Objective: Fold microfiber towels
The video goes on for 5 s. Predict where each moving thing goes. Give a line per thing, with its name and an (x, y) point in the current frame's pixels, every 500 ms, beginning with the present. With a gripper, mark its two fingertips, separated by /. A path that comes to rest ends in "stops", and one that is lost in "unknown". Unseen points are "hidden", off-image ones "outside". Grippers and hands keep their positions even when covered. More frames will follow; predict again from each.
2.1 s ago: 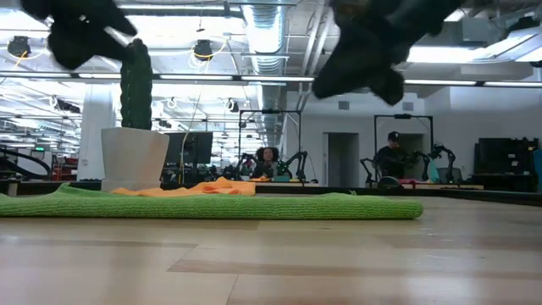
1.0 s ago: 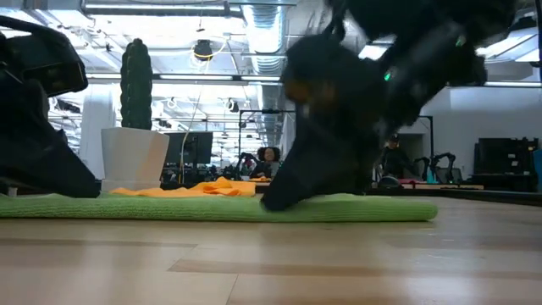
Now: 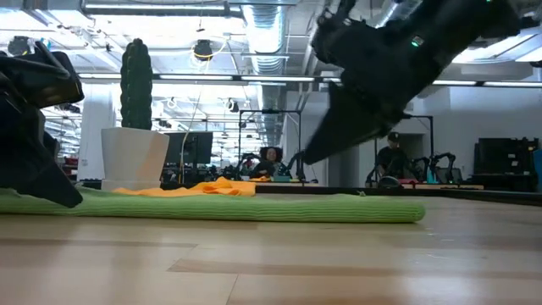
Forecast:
green microfiber towel: (203, 206) (203, 206) (203, 206) (205, 200) (206, 195) (209, 193) (219, 202) (229, 211) (237, 213) (223, 210) (219, 209)
robot's left gripper: (77, 211)/(72, 210) (109, 144)/(106, 123) (213, 183)/(218, 175) (227, 202)/(231, 200) (223, 214)/(224, 214) (241, 129)/(241, 129) (234, 193)/(234, 193) (206, 193)/(206, 193) (185, 202)/(186, 191) (111, 219)/(110, 219) (143, 185)/(143, 185)
robot's right gripper: (300, 160)/(303, 161) (351, 205)/(354, 203) (348, 159)/(350, 160) (379, 219)/(380, 217) (388, 134)/(388, 136) (384, 127)/(384, 130) (384, 168)/(384, 170) (359, 217)/(362, 216) (389, 219)/(391, 216) (384, 212)/(386, 209) (359, 148)/(361, 148)

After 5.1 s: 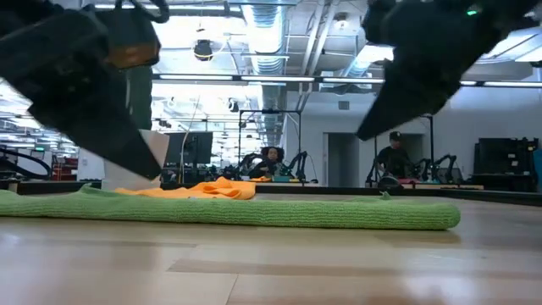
robot's left gripper: (154, 177)/(154, 175) (252, 112)/(259, 97) (326, 193)/(327, 193) (334, 222)/(334, 223) (337, 102)/(337, 102) (284, 115)/(284, 115) (288, 194)/(289, 194) (284, 196)/(285, 197) (280, 200)/(280, 200) (284, 228)/(284, 228) (283, 231)/(283, 231)
robot's right gripper: (359, 137)/(362, 138) (409, 232)/(407, 230) (407, 183)/(406, 183) (434, 192)/(430, 192) (457, 230)/(453, 228) (461, 202)/(456, 199) (458, 196)/(450, 194) (462, 219)/(445, 212) (460, 236)/(447, 228) (453, 230)/(451, 228) (362, 169)/(362, 169)

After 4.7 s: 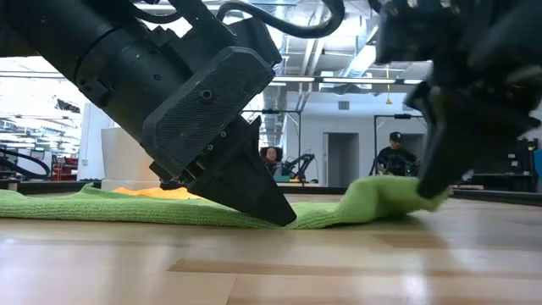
green microfiber towel: (220, 208) (212, 204) (218, 205) (222, 207) (222, 208) (221, 208) (215, 205) (208, 202) (200, 203) (196, 209) (192, 209)
robot's left gripper: (283, 230)/(283, 230) (282, 233)/(282, 234) (280, 236)/(281, 236) (276, 204)/(276, 204) (316, 177)/(316, 177) (326, 209)/(326, 209) (302, 150)/(302, 150) (206, 201)/(206, 201) (210, 221)/(210, 221) (208, 225)/(208, 226) (197, 220)/(197, 220)
robot's right gripper: (426, 200)/(424, 199) (342, 164)/(342, 164) (403, 169)/(402, 168) (421, 175)/(420, 174) (419, 174)/(418, 173) (414, 171)/(412, 170) (386, 154)/(384, 154) (316, 127)/(315, 127) (287, 103)/(286, 105) (267, 161)/(267, 161) (256, 203)/(256, 202)

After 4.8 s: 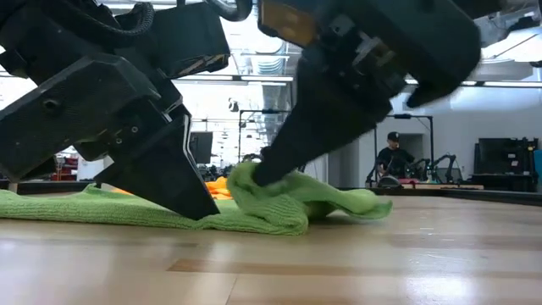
green microfiber towel: (193, 209) (190, 209) (188, 208) (190, 207) (191, 207) (191, 207) (191, 207) (186, 204) (173, 201) (171, 207) (171, 207)
robot's left gripper: (208, 226)/(208, 226) (194, 157)/(194, 157) (210, 122)/(210, 122) (225, 108)/(225, 108) (254, 150)/(254, 150) (240, 192)/(240, 192) (235, 196)/(235, 196) (233, 199)/(233, 199) (232, 201)/(232, 201) (250, 183)/(250, 183) (224, 125)/(224, 125)
robot's right gripper: (258, 182)/(258, 181) (253, 214)/(253, 210) (217, 175)/(222, 172) (221, 161)/(225, 159) (288, 111)/(284, 111) (348, 203)/(337, 188) (363, 230)/(349, 213) (333, 186)/(331, 183) (282, 157)/(281, 155) (265, 155)/(263, 150) (322, 134)/(310, 125)

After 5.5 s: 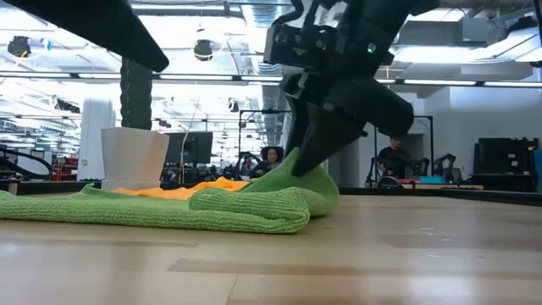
green microfiber towel: (171, 207) (168, 203) (165, 196) (160, 196) (157, 197) (152, 205) (147, 211) (146, 212) (150, 212) (154, 213) (155, 212)
robot's left gripper: (166, 69)/(166, 69) (156, 78)/(156, 78) (151, 82)/(151, 82) (155, 78)/(155, 78) (179, 88)/(179, 88) (216, 123)/(216, 123) (193, 220)/(193, 220) (192, 220)/(192, 220) (201, 220)/(201, 221) (244, 106)/(244, 106) (240, 195)/(240, 196)
robot's right gripper: (296, 175)/(285, 163) (279, 158)/(278, 157) (251, 123)/(250, 121) (232, 125)/(231, 122) (224, 122)/(221, 119) (224, 108)/(219, 103) (266, 173)/(261, 169) (274, 170)/(271, 167) (271, 215)/(265, 209) (295, 155)/(289, 153) (294, 192)/(286, 187)

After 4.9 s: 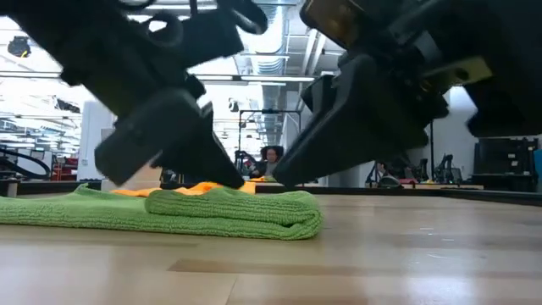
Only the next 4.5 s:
green microfiber towel: (154, 213) (158, 211) (169, 211) (180, 212) (184, 212) (188, 213) stops
robot's left gripper: (240, 183)/(240, 184) (237, 211)/(237, 212) (260, 180)/(260, 180) (255, 162)/(255, 162) (236, 200)/(236, 200) (237, 115)/(237, 115) (247, 87)/(247, 87) outside outside outside
robot's right gripper: (282, 180)/(275, 177) (306, 240)/(298, 230) (334, 154)/(323, 151) (303, 228)/(297, 220) (318, 232)/(310, 223) (308, 184)/(303, 178) (307, 175)/(303, 170) (239, 98)/(242, 103) (225, 190)/(229, 187) (233, 201)/(236, 197)

